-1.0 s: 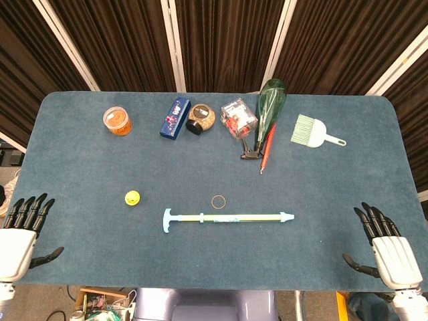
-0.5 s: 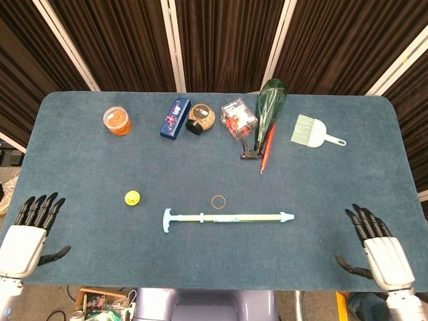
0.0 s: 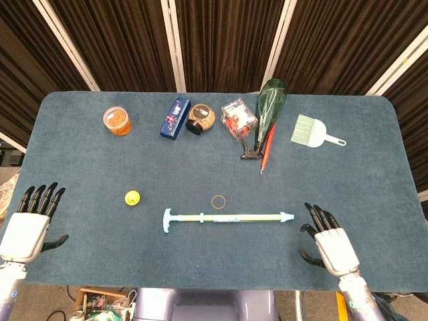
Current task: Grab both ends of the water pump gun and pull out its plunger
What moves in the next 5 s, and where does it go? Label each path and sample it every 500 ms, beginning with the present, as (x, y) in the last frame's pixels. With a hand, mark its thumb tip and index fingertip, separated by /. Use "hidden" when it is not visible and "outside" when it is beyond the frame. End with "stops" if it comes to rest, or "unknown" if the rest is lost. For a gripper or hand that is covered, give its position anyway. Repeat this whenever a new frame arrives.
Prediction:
blue and yellow water pump gun: (229, 218) (229, 218) (229, 218) (229, 218) (228, 219) (230, 217) (239, 208) (243, 207) (246, 205) (251, 202) (255, 200)
left robot hand: (68, 236)/(64, 189) (78, 224)/(77, 178) (79, 213)/(77, 169) (77, 210)/(75, 165) (74, 209)/(71, 165) (75, 210)/(73, 171) (102, 209)/(103, 179) (148, 205)/(151, 179) (177, 206)/(181, 182) (192, 206)/(196, 184) (198, 201)/(201, 188)
right robot hand: (300, 251)/(301, 230) (288, 236)/(288, 217) (276, 229)/(275, 211) (269, 227)/(268, 211) (268, 224)/(267, 214) (270, 221)/(269, 211) (278, 216)/(277, 205) (281, 216)/(281, 205) (283, 215)/(283, 203) (287, 213)/(287, 202) (292, 212)/(292, 200)

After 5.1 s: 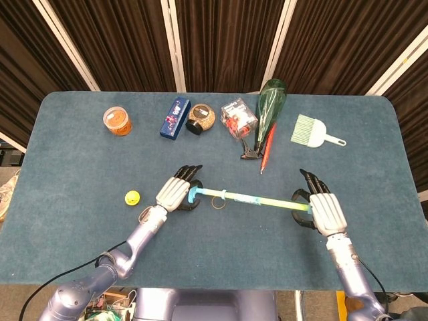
blue and yellow water pump gun: (256, 200) (257, 197) (253, 195) (251, 198) (249, 197) (247, 197) (244, 199) (240, 205) (236, 213) (235, 220) (231, 224)
small yellow toy top: (132, 197) (132, 197) (132, 197) hidden hidden (132, 197) (132, 197) (132, 197) hidden hidden (146, 206)
left robot hand: (199, 200)/(201, 189) (195, 193)/(197, 186) (185, 191)/(186, 183) (171, 191)/(173, 184) (160, 191)/(161, 183) (150, 191)/(152, 183) (145, 192)/(146, 184) (149, 200)/(145, 191) (160, 215)/(153, 195) (164, 225)/(171, 186) (151, 226)/(160, 179)
right robot hand: (293, 211)/(293, 200) (296, 208)/(296, 197) (302, 205)/(304, 194) (317, 211)/(319, 200) (328, 212)/(330, 200) (333, 212)/(335, 200) (332, 215)/(334, 203) (327, 219)/(328, 206) (319, 224)/(322, 204) (315, 231)/(323, 193) (326, 238)/(335, 193)

